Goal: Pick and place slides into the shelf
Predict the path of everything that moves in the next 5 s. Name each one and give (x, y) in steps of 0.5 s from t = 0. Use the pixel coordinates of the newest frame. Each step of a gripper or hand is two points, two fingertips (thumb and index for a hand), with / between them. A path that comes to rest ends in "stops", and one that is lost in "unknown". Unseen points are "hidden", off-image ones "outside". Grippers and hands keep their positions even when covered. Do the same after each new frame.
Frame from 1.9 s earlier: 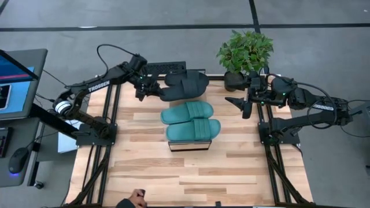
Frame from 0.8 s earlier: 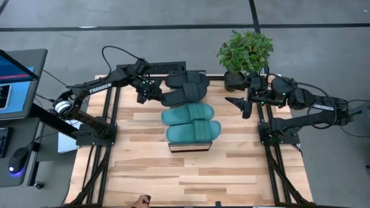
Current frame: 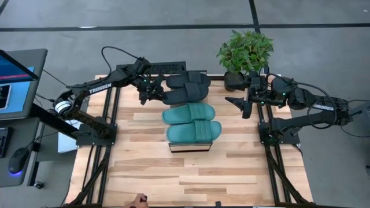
human hand: (147, 206)/(146, 196) (146, 206)/(144, 198) (146, 205)/(144, 199) (140, 204)/(138, 194) (134, 204)/(131, 196) (129, 206)/(126, 199) outside outside outside outside outside
robot's left gripper: (168, 99)/(166, 101) (168, 99)/(166, 101) (170, 95)/(166, 101) (170, 90)/(166, 96) (168, 87)/(164, 93) (165, 86)/(161, 93) (164, 81)/(162, 89) (152, 82)/(151, 91) (150, 96)/(147, 104) (146, 99)/(144, 107) (149, 93)/(148, 102)
robot's right gripper: (225, 97)/(227, 86) (224, 98)/(227, 86) (223, 98)/(225, 87) (223, 98)/(225, 87) (223, 98)/(225, 87) (223, 98)/(225, 87) (223, 102)/(226, 90) (227, 109)/(230, 98) (219, 109)/(222, 99) (218, 99)/(221, 94) (220, 99)/(220, 99)

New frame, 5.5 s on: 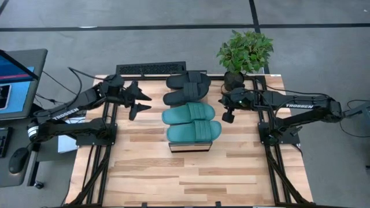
robot's right gripper: (219, 101)/(219, 101) (218, 104)/(218, 104) (215, 109)/(215, 109) (215, 116)/(215, 116) (215, 112)/(215, 112) (215, 107)/(215, 107) (215, 112)/(215, 112) (214, 110)/(214, 110) (213, 109)/(213, 109) (212, 111)/(212, 111) (214, 115)/(214, 115)

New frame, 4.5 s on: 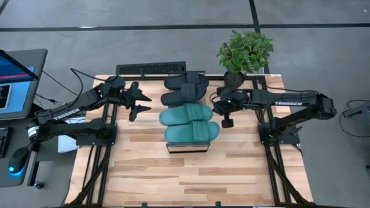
robot's left gripper: (152, 101)/(152, 108) (152, 98)/(153, 105) (160, 90)/(160, 97) (160, 89)/(160, 96) (159, 91)/(159, 98) (159, 91)/(159, 99) (159, 92)/(159, 99) (158, 93)/(158, 100) stops
robot's right gripper: (212, 111)/(212, 111) (214, 115)/(214, 115) (215, 99)/(215, 99) (210, 95)/(210, 95) (206, 92)/(206, 92) (207, 86)/(207, 86) (206, 81)/(206, 81) (206, 78)/(206, 78) (206, 75)/(206, 75) (202, 85)/(202, 85) (202, 93)/(202, 93)

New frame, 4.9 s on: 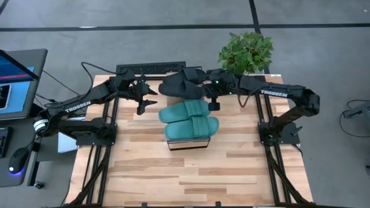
robot's right gripper: (202, 92)/(202, 92) (203, 90)/(203, 90) (198, 98)/(198, 98) (200, 101)/(200, 101) (204, 104)/(204, 104) (203, 113)/(203, 113) (203, 109)/(203, 109) (201, 112)/(201, 112) (203, 108)/(203, 108) (201, 114)/(201, 114) (200, 119)/(200, 119)

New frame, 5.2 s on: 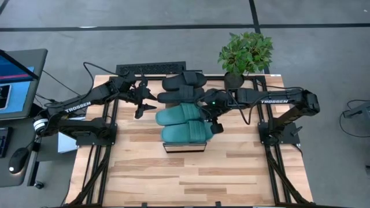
robot's right gripper: (199, 120)/(199, 120) (200, 110)/(200, 110) (195, 104)/(195, 104) (193, 101)/(193, 101) (191, 102)/(191, 102) (192, 102)/(192, 102) (188, 91)/(188, 91) (188, 99)/(188, 99) (189, 101)/(189, 101) stops

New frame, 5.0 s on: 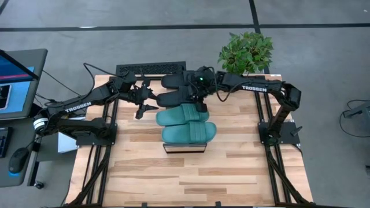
robot's left gripper: (161, 100)/(160, 108) (161, 101)/(159, 109) (161, 101)/(159, 109) (161, 99)/(160, 107) (136, 87)/(136, 97) (128, 107)/(127, 116) (140, 107)/(139, 115) (142, 104)/(143, 111) (140, 98)/(142, 104) stops
robot's right gripper: (189, 102)/(189, 102) (190, 95)/(190, 95) (188, 93)/(188, 93) (192, 82)/(192, 82) (220, 82)/(220, 82) (240, 97)/(240, 97) (233, 115)/(233, 115) (230, 118)/(230, 118) (229, 125)/(229, 125) stops

